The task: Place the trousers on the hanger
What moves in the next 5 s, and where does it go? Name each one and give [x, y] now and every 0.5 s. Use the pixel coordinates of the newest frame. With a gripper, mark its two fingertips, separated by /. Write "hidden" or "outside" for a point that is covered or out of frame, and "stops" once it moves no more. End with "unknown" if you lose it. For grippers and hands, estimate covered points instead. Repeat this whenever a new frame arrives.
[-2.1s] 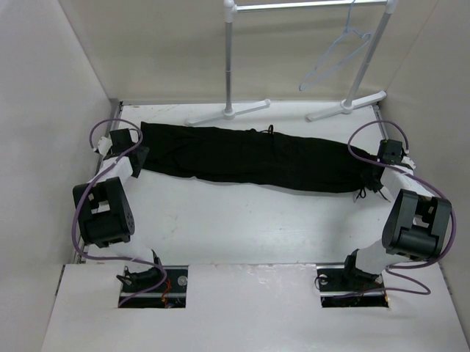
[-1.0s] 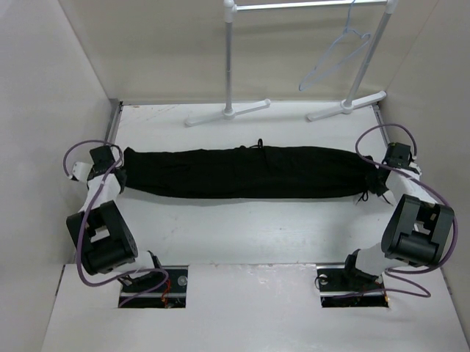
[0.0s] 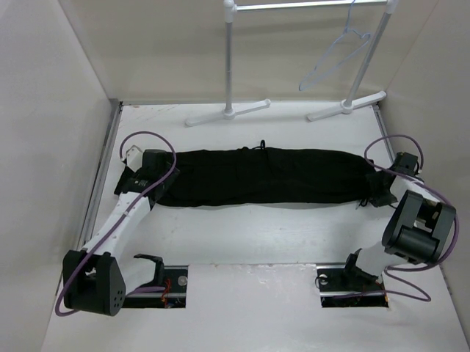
black trousers: [252, 177] [274, 176] [295, 176] [289, 178] [264, 184] [258, 186] [233, 187] [227, 187] stops
robot's left gripper: [164, 183]/[173, 172] [166, 181]/[175, 170] [185, 165]/[197, 154] [154, 167]/[165, 153] [155, 171]/[165, 157] [227, 157]/[240, 150] [186, 179]/[196, 170] [217, 149]/[222, 146] [281, 168]/[284, 167] [275, 161]/[279, 159] [252, 141]/[257, 138]
robot's right gripper: [365, 183]/[370, 200] [373, 184]/[373, 185] [413, 137]/[414, 139] [282, 126]/[284, 127] [221, 167]/[238, 170] [307, 177]/[307, 178] [302, 197]/[302, 197] [286, 180]/[286, 180] [277, 205]/[277, 205] [278, 205]/[278, 205] [276, 193]/[277, 193]

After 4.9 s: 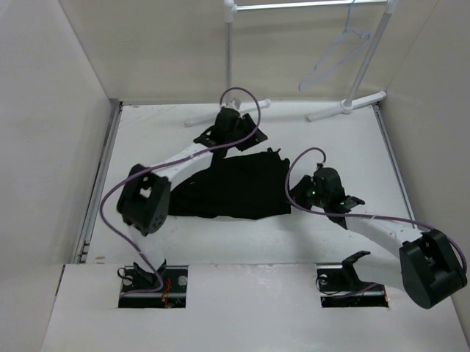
light blue hanger: [339, 51] [339, 51] [339, 51] [339, 51] [339, 51] [335, 50] [332, 48] [311, 105] [299, 148] [295, 169] [287, 176]
robot's left gripper: [260, 142]/[267, 139] [226, 182]/[231, 180] [214, 178]/[218, 174] [210, 191]/[214, 188] [200, 197]/[205, 194] [200, 198]/[206, 194] [204, 178]/[215, 171] [230, 137]/[244, 131] [285, 142]/[301, 144] [296, 147]/[299, 147] [282, 155]/[284, 155]
robot's right gripper: [280, 198]/[281, 199] [255, 199]/[255, 199] [255, 200]/[256, 203] [279, 139]/[279, 139] [319, 60]/[329, 69] [313, 62]/[316, 65] [311, 58]/[311, 58] [300, 108]/[300, 108] [288, 164]/[288, 164] [286, 177]/[286, 177] [295, 176]/[299, 178]

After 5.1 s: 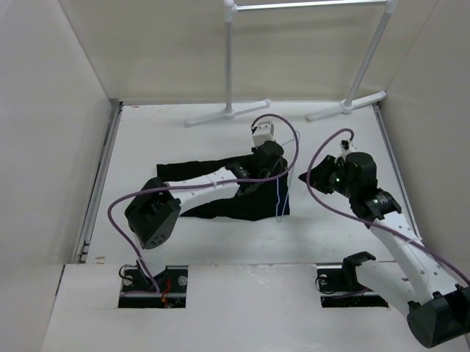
black trousers: [227, 187] [227, 187] [227, 187] [230, 188] [239, 185] [246, 182] [246, 181] [244, 170] [256, 174] [258, 170] [274, 158]
light blue hanger: [285, 177] [286, 183] [287, 186] [277, 182] [255, 183] [237, 185] [237, 176] [241, 153] [258, 148] [259, 150] [278, 127]
robot's left gripper: [280, 159]/[282, 159] [278, 172]/[280, 171] [271, 178]/[273, 178] [262, 174]/[264, 173] [241, 177]/[243, 176] [228, 174]/[230, 173] [236, 165]/[238, 164] [247, 128]/[249, 128] [265, 125]/[268, 125] [264, 127]/[269, 127] [220, 116]/[250, 108]
robot's right gripper: [299, 176]/[300, 177] [287, 177]/[294, 182] [280, 181]/[286, 185] [283, 177]/[283, 177] [298, 172]/[298, 172] [305, 175]/[305, 175] [302, 173]/[311, 181] [274, 159]/[280, 160] [246, 164]/[255, 163] [245, 164]/[245, 164] [263, 142]/[263, 142]

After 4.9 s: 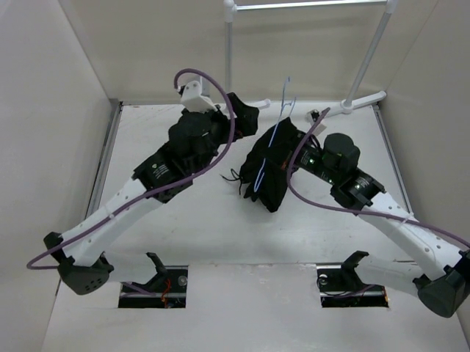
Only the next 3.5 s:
black trousers: [270, 164] [302, 107] [295, 88] [329, 101] [315, 93] [322, 93] [322, 91] [317, 89]
light blue hanger: [275, 134] [303, 65] [312, 50] [333, 50] [329, 50] [331, 54] [331, 53] [328, 51]
robot's left gripper: [226, 116]/[257, 109] [174, 150]/[202, 138] [162, 169]/[187, 155] [164, 173]/[189, 159] [165, 175]/[190, 161] [165, 176]/[189, 161] [181, 178]/[206, 166] [193, 188]/[220, 179]
robot's right gripper: [260, 150]/[260, 150] [279, 73]/[279, 73] [292, 55]/[292, 55] [311, 55]/[311, 55] [310, 53]/[314, 59] [319, 50]/[329, 65] [336, 116]/[336, 117] [330, 176]/[339, 187]

